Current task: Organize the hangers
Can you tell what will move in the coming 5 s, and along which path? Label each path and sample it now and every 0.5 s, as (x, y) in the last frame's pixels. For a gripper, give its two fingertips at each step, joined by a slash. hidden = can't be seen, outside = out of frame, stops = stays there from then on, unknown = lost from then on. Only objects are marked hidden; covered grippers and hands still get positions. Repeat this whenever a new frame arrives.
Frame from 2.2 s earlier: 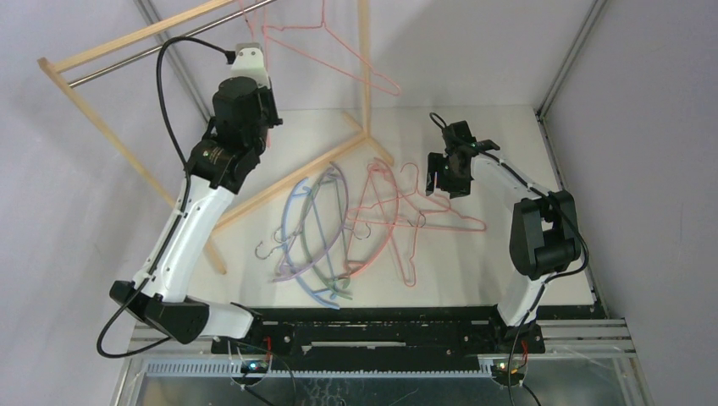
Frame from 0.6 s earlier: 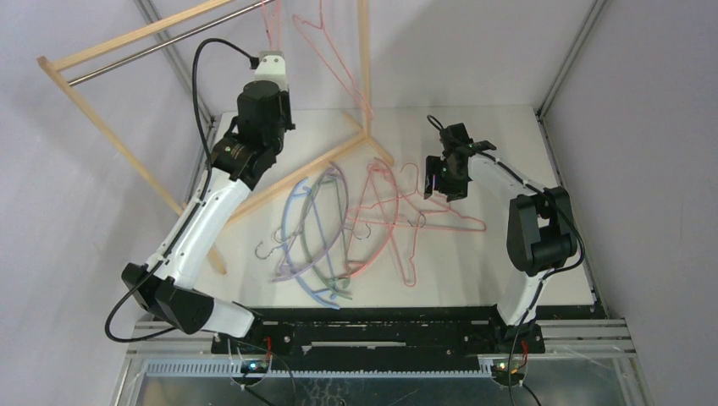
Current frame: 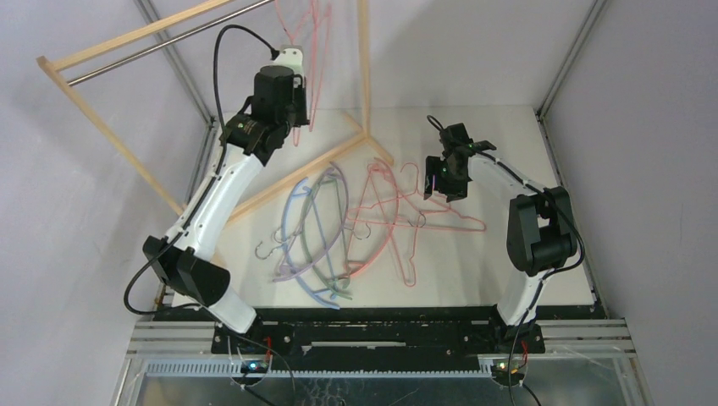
pink wire hanger: (416, 206) (416, 206) (417, 206) (419, 205) (415, 205) (398, 185) (382, 147) (380, 141) (387, 143) (387, 146) (380, 150)
robot's left gripper: (294, 106)/(302, 106) (285, 117)/(320, 121) (266, 135)/(303, 139) (269, 159)/(304, 163) (285, 191)/(316, 197) (332, 210)/(359, 222) (387, 191)/(416, 208) (380, 193)/(411, 209) (381, 191)/(412, 207) (378, 190)/(410, 206) (357, 181)/(391, 193)
robot's right gripper: (426, 197)/(447, 200) (428, 200)/(451, 202) (428, 201)/(451, 203) (433, 198)/(452, 199) (433, 207)/(433, 207) (420, 202)/(420, 202) (401, 161)/(401, 161) (401, 161)/(401, 161) (403, 159)/(403, 159) (403, 162)/(403, 162) (397, 163)/(397, 163)

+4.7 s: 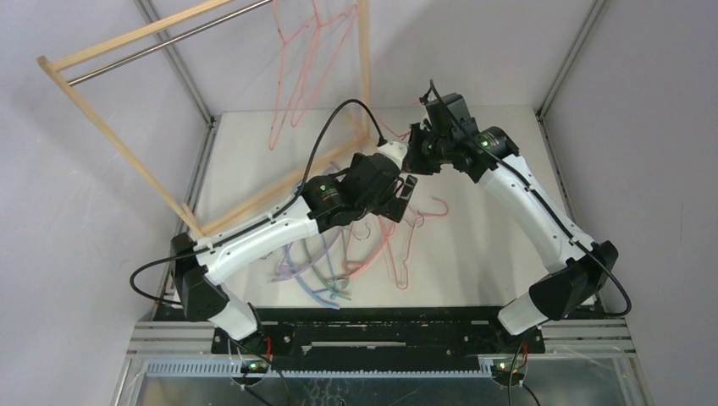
pink wire hanger: (383, 155) (377, 146) (374, 138) (365, 135) (355, 167) (296, 114) (227, 118) (260, 107) (270, 72) (259, 62) (279, 63)
robot's left gripper: (368, 187)/(400, 202) (354, 178)/(389, 190) (347, 175)/(383, 185) (358, 181)/(358, 181) (337, 207)/(337, 207) (295, 182)/(295, 182) (248, 192)/(248, 192) (264, 168)/(264, 168) (273, 134)/(273, 134) (263, 122)/(263, 122) (281, 118)/(281, 118)
robot's right gripper: (398, 169)/(398, 169) (388, 158)/(388, 158) (381, 154)/(381, 154) (370, 148)/(370, 148) (396, 160)/(418, 166) (418, 168)/(439, 176) (409, 172)/(429, 178) (410, 173)/(430, 179) (418, 172)/(438, 179) stops

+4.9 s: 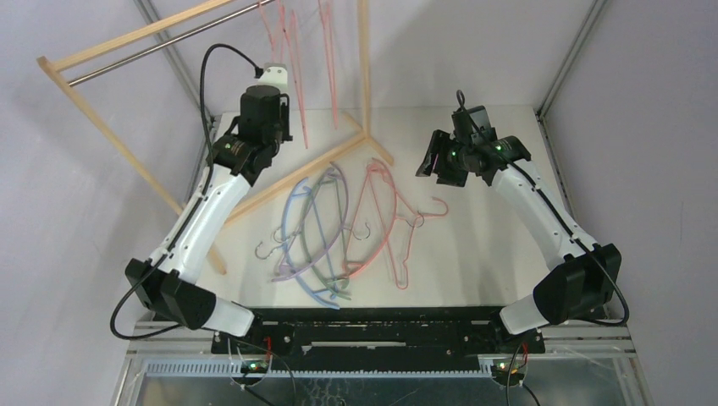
pink wire hanger: (277, 62) (292, 69) (278, 70) (289, 70) (284, 70) (283, 70) (286, 72) (285, 70) (290, 72) stops
robot's left gripper: (277, 121)/(277, 121) (275, 112)/(304, 116) (258, 127)/(296, 129) (253, 158)/(290, 159) (261, 175)/(296, 179) (276, 188)/(309, 195) (288, 198)/(320, 205) (302, 211)/(332, 219) (316, 224)/(345, 233) (318, 224)/(347, 233) (323, 224)/(352, 234)
robot's right gripper: (419, 173)/(438, 180) (420, 176)/(440, 183) (425, 207)/(446, 213) (413, 221)/(430, 225) (423, 213)/(439, 218) (435, 203)/(451, 209) (445, 202)/(458, 207) (423, 200)/(435, 204) (390, 222)/(402, 224) (396, 235)/(408, 235) (404, 245)/(416, 246)

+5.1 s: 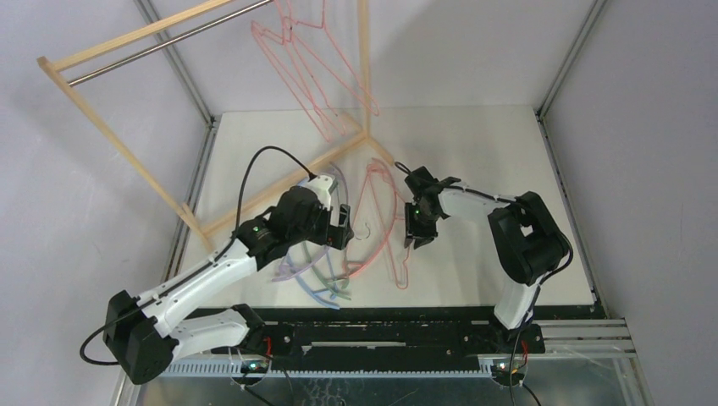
pink wire hanger: (304, 67) (303, 65) (299, 63) (297, 60) (295, 57) (295, 56) (295, 54) (307, 61) (290, 69) (296, 70) (290, 70)
pink wire hanger: (294, 72) (294, 70) (291, 66) (290, 64) (289, 62) (287, 61) (286, 59) (268, 75) (274, 76) (263, 80) (269, 79)
pink wire hanger: (402, 222) (407, 219) (412, 202) (398, 178) (389, 164) (387, 159) (387, 157) (388, 155) (366, 186) (382, 193) (377, 186)
robot's left gripper: (324, 224)/(352, 233) (323, 222)/(351, 231) (323, 222)/(352, 231) (368, 201)/(396, 217) (377, 206)/(405, 223) (383, 207)/(411, 225) (383, 207)/(410, 224) (388, 215)/(389, 215) (357, 240)/(358, 240) (374, 244)/(375, 244) (375, 227)/(375, 227)
robot's right gripper: (407, 245)/(415, 246) (419, 240)/(419, 240) (439, 229)/(439, 229) (412, 204)/(412, 204) (398, 189)/(398, 189) (394, 189)/(394, 189) (394, 190)/(394, 190) (394, 195)/(394, 195) (426, 197)/(449, 207) (441, 199)/(466, 209) (434, 197)/(459, 206)

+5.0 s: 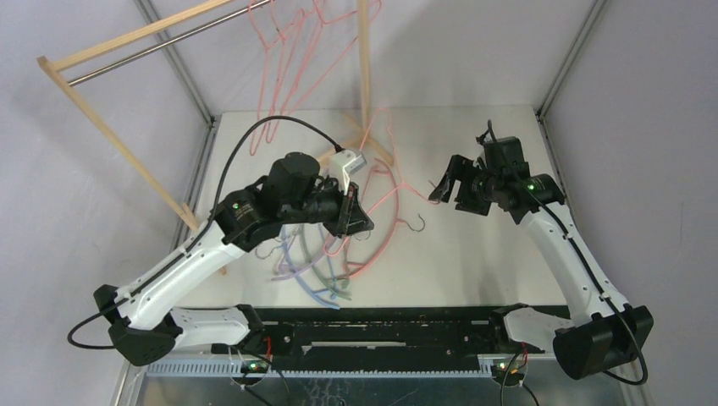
pink wire hanger: (269, 79) (256, 79) (271, 79) (270, 79) (272, 79) (269, 79) (272, 79) (271, 79) (270, 79) (273, 78) (292, 72)
pink wire hanger: (377, 185) (371, 195) (379, 196) (328, 150) (264, 132) (252, 115) (242, 84) (235, 81) (229, 79) (231, 79) (253, 70)
robot's left gripper: (373, 224)/(373, 225) (362, 233)/(363, 234) (368, 235)/(368, 235) (312, 183)/(313, 184) (291, 186)/(292, 186) (286, 156)/(286, 156) (268, 123)/(269, 123) (262, 120)/(262, 120) (254, 118)/(254, 118) (258, 115)/(259, 115) (290, 106)/(290, 106)
robot's right gripper: (433, 197)/(458, 205) (425, 180)/(447, 189) (430, 146)/(452, 159) (444, 150)/(470, 164) (443, 157)/(469, 170) (442, 157)/(469, 171) (440, 159)/(466, 173) (439, 161)/(465, 175) stops

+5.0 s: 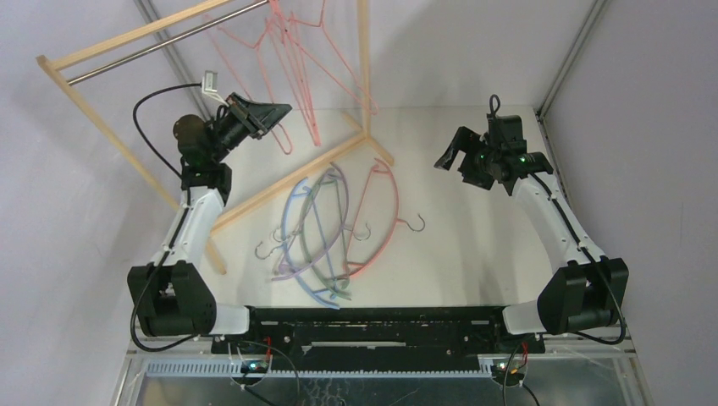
pink wire hanger: (329, 54) (331, 46) (328, 52) (333, 54) (326, 58) (325, 58) (326, 58) (326, 59) (333, 62) (297, 59) (271, 44)
pink wire hanger: (298, 70) (303, 65) (297, 69) (290, 73) (287, 70) (289, 70) (289, 70) (297, 71) (302, 76) (270, 74) (238, 59)
pink wire hanger: (293, 72) (294, 67) (288, 72) (283, 74) (275, 72) (280, 73) (279, 73) (286, 73) (298, 77) (266, 77) (231, 63)
pink wire hanger: (255, 70) (275, 73) (265, 76) (271, 78) (252, 81) (260, 81) (266, 81) (270, 81) (277, 86) (247, 85) (218, 71)
green curved plastic hanger: (321, 234) (321, 234) (321, 234) (321, 234) (321, 234) (321, 234) (326, 233) (347, 239) stops
purple curved plastic hanger: (321, 227) (321, 227) (321, 227) (321, 227) (321, 227) (321, 227) (318, 228) (298, 238) (304, 230) (288, 232) (285, 228)
wooden clothes rack: (219, 121) (219, 121) (219, 121) (219, 121) (219, 121) (219, 121) (219, 121) (220, 123) (226, 132) (198, 134) (180, 134)
robot's left gripper: (290, 107)/(290, 106) (286, 125)/(297, 117) (280, 160)/(296, 158) (299, 224)/(318, 227) (307, 248)/(328, 251) (307, 260)/(325, 263) (313, 263)/(322, 264) (321, 261)/(321, 261) (315, 242)/(315, 242) (300, 234)/(300, 234) (301, 234)/(301, 234)
robot's right gripper: (437, 165)/(463, 178) (435, 172)/(462, 183) (402, 192)/(430, 198) (394, 199)/(422, 203) (401, 193)/(430, 197) (411, 193)/(438, 198) (412, 196)/(439, 202) stops

